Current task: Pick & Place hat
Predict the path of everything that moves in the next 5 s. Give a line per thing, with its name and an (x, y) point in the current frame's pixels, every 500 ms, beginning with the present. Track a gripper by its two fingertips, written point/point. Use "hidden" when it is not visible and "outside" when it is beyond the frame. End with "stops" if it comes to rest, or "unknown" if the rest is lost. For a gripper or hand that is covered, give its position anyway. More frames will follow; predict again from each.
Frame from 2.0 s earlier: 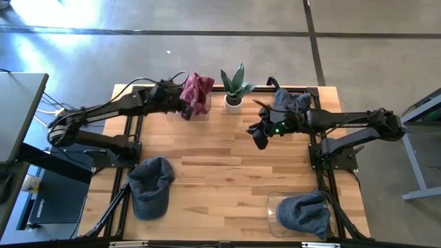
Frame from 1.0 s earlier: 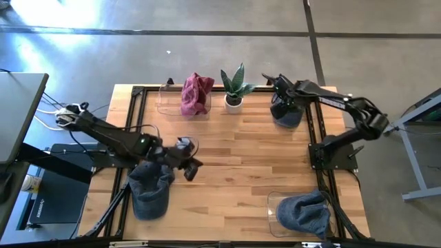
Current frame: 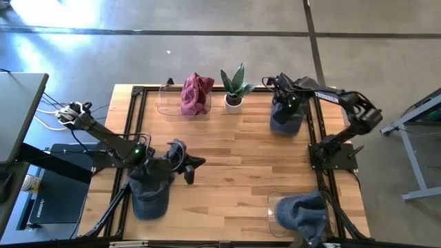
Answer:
blue denim cap: (287, 114) (250, 158) (239, 173) (233, 182) (232, 193) (232, 207) (232, 207) (233, 201) (237, 186) (241, 171) (244, 166)
robot's left gripper: (206, 160)/(206, 160) (209, 168)/(209, 168) (208, 183)/(208, 183) (208, 177)/(208, 177) (207, 176)/(207, 176) (204, 184)/(204, 184) (204, 183)/(204, 183) (205, 182)/(205, 182) (200, 174)/(200, 174) (200, 170)/(200, 170) (211, 175)/(211, 175)
robot's right gripper: (284, 116)/(284, 116) (254, 156)/(254, 156) (236, 191)/(236, 191) (224, 150)/(226, 152) (248, 174)/(244, 167) (254, 225)/(247, 212) (237, 191)/(239, 180) (237, 191)/(241, 184) (227, 164)/(227, 164) (236, 183)/(236, 181) (243, 184)/(246, 177)

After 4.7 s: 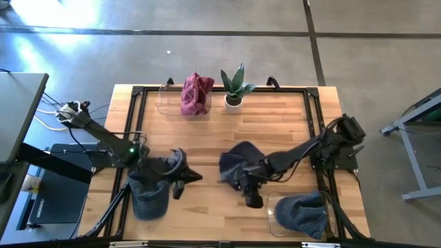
robot's left gripper: (203, 179)/(203, 179) (218, 164)/(219, 164) (223, 158)/(228, 161) (214, 157)/(214, 158) (208, 171)/(208, 171) (205, 175)/(205, 176) (214, 176)/(215, 177) (228, 164)/(233, 170) (232, 171)/(233, 171) (227, 167)/(227, 167) (221, 165)/(221, 165)
robot's right gripper: (242, 196)/(241, 189) (244, 175)/(248, 169) (253, 178)/(253, 177) (255, 175)/(255, 175) (242, 174)/(242, 174) (235, 177)/(235, 177) (244, 177)/(244, 176) (244, 188)/(244, 188) (243, 188)/(244, 188) (240, 176)/(240, 176) (240, 177)/(240, 177)

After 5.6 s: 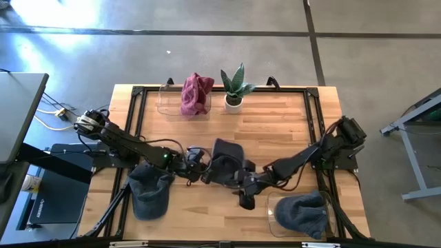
blue denim cap: (226, 163) (223, 161) (219, 163) (218, 168) (219, 170) (220, 176) (223, 177) (228, 179) (232, 181) (231, 182) (228, 184)
robot's left gripper: (210, 167)/(211, 168) (200, 168)/(206, 172) (206, 180)/(208, 187) (222, 178)/(222, 191) (222, 188)/(222, 195) (219, 197)/(219, 198) (220, 195)/(220, 196) (221, 192)/(221, 192) (222, 192)/(222, 192) (226, 192)/(226, 192) (229, 186)/(228, 188)
robot's right gripper: (233, 193)/(234, 183) (231, 185)/(231, 175) (229, 183)/(229, 183) (228, 184)/(228, 184) (225, 183)/(225, 183) (232, 189)/(231, 185) (232, 193)/(228, 181) (241, 207)/(236, 201) (244, 191)/(240, 180) (231, 188)/(228, 176) (228, 193)/(227, 190)

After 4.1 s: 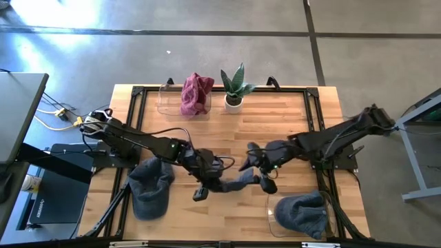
blue denim cap: (233, 181) (230, 183) (227, 184) (251, 188) (292, 194) (295, 202) (298, 211) (300, 208) (301, 207) (301, 207) (300, 204)
robot's left gripper: (223, 192)/(223, 192) (226, 192)/(226, 192) (227, 185)/(226, 188) (211, 162)/(212, 168) (239, 181)/(237, 189) (272, 201)/(270, 210) (284, 184)/(285, 192) (273, 190)/(273, 199) (275, 193)/(275, 201) (266, 197)/(267, 205) (264, 210)/(264, 212)
robot's right gripper: (243, 186)/(239, 174) (230, 192)/(226, 180) (227, 191)/(227, 190) (247, 177)/(247, 177) (286, 189)/(286, 189) (287, 202)/(287, 202) (285, 209)/(285, 209) (299, 202)/(301, 198) (316, 206)/(315, 192) (304, 197)/(303, 185) (293, 197)/(293, 196)

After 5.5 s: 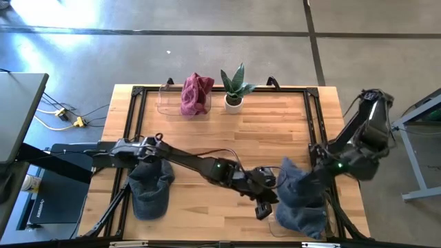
blue denim cap: (298, 183) (297, 200) (296, 205) (296, 210) (295, 214) (295, 214) (294, 214) (294, 214) (295, 214) (298, 217) (297, 218)
robot's left gripper: (277, 197)/(278, 202) (286, 193)/(287, 195) (283, 180)/(284, 183) (270, 209)/(270, 212) (283, 195)/(284, 198) (286, 186)/(286, 188) (293, 191)/(293, 193) (287, 188)/(287, 189) (274, 190)/(274, 190) (272, 197)/(272, 197) (270, 195)/(270, 195)
robot's right gripper: (299, 184)/(299, 184) (296, 210)/(296, 210) (288, 215)/(288, 215) (289, 205)/(289, 205) (304, 220)/(305, 217) (327, 245)/(323, 236) (312, 241)/(312, 240) (310, 232)/(310, 232) (320, 225)/(320, 225) (303, 204)/(303, 203) (317, 201)/(317, 201)

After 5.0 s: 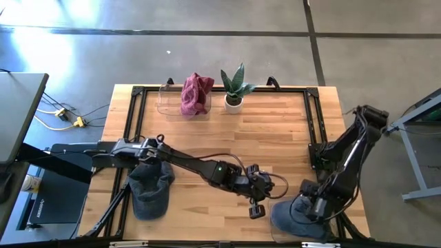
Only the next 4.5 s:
dark blue denim cap: (151, 187) (151, 187) (151, 187) (151, 187) (151, 187) (151, 187) (151, 186) (160, 190) (181, 206) (201, 196)
blue denim cap: (304, 219) (302, 217) (298, 214) stops
clear plastic tray: (300, 220) (298, 218) (294, 213) stops
robot's left gripper: (270, 195)/(270, 195) (267, 194)/(267, 194) (265, 194)/(265, 194) (232, 204)/(232, 204) (184, 222)/(188, 227) (155, 223)/(160, 240) (150, 214)/(154, 229) (147, 201)/(152, 211) (171, 221)/(172, 222) (178, 200)/(178, 200)
robot's right gripper: (317, 201)/(317, 201) (314, 236)/(314, 236) (313, 230)/(313, 230) (299, 222)/(299, 222) (287, 213)/(287, 213) (284, 209)/(284, 209) (278, 203)/(278, 203) (272, 198)/(272, 198) (267, 189)/(267, 189) (259, 193)/(259, 193)

